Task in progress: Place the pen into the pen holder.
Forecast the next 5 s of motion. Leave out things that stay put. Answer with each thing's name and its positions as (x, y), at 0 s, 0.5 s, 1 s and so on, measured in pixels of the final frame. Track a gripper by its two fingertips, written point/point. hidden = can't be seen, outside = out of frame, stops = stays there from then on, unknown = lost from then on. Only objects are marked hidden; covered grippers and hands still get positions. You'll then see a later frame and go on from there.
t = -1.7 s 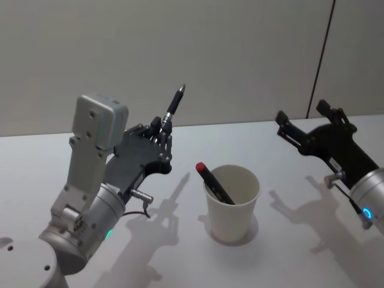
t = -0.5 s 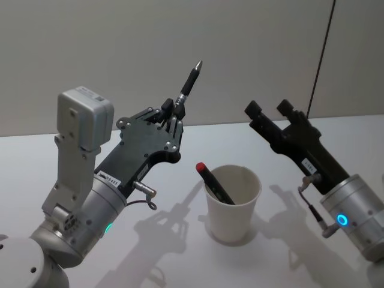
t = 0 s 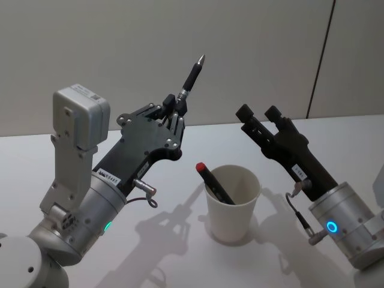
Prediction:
robot's right gripper: (243, 107)/(271, 107) (240, 101)/(264, 107) (231, 82)/(247, 98) (209, 52)/(217, 82) (180, 24)/(184, 64) (185, 22)/(191, 62) (188, 27)/(200, 60) (179, 19)/(196, 43) (166, 19)/(190, 28) (155, 29)/(186, 19) (157, 30)/(196, 4)

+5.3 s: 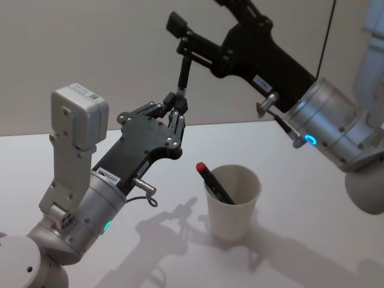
robot's right gripper: (171, 18)/outside (199, 18)/outside (189, 47)/(229, 28) (184, 55)/(223, 37) (170, 61)/(209, 43) (160, 69)/(197, 53) (158, 63)/(195, 49) (161, 57)/(190, 47) (172, 53)/(183, 50) (176, 53)/(181, 51) (176, 53)/(181, 52)

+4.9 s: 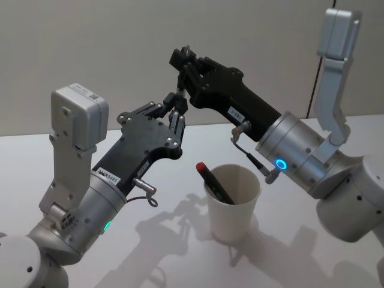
black and silver ballpoint pen: (181, 94) (180, 94) (202, 70) (243, 38) (296, 44) (281, 77) (265, 93) (248, 109) (236, 130) (225, 170) (218, 197)
robot's left gripper: (176, 100)/(183, 104) (172, 96)/(190, 105) (162, 91)/(201, 110) (152, 87)/(199, 110) (91, 55)/(142, 82) (40, 24)/(97, 55) (24, 13)/(84, 45) (19, 9)/(80, 42) stops
robot's right gripper: (176, 53)/(181, 51) (176, 53)/(181, 52) (187, 32)/(192, 30) outside outside (285, 34)/(290, 32) (265, 53)/(269, 51) (247, 68)/(252, 66) (229, 94)/(234, 92) (222, 108)/(233, 101) (214, 115)/(240, 99)

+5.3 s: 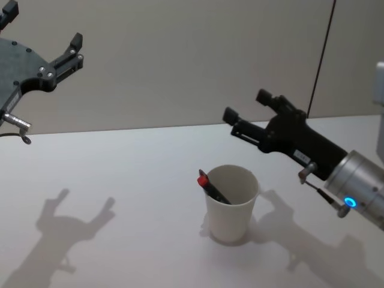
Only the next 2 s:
robot's left gripper: (17, 8)/(79, 41) (18, 8)/(79, 41) (44, 37)/(97, 63) (94, 71)/(139, 92) (148, 97)/(187, 116)
robot's right gripper: (227, 111)/(259, 92) (275, 101)/(311, 87) (339, 96)/(381, 88) outside outside

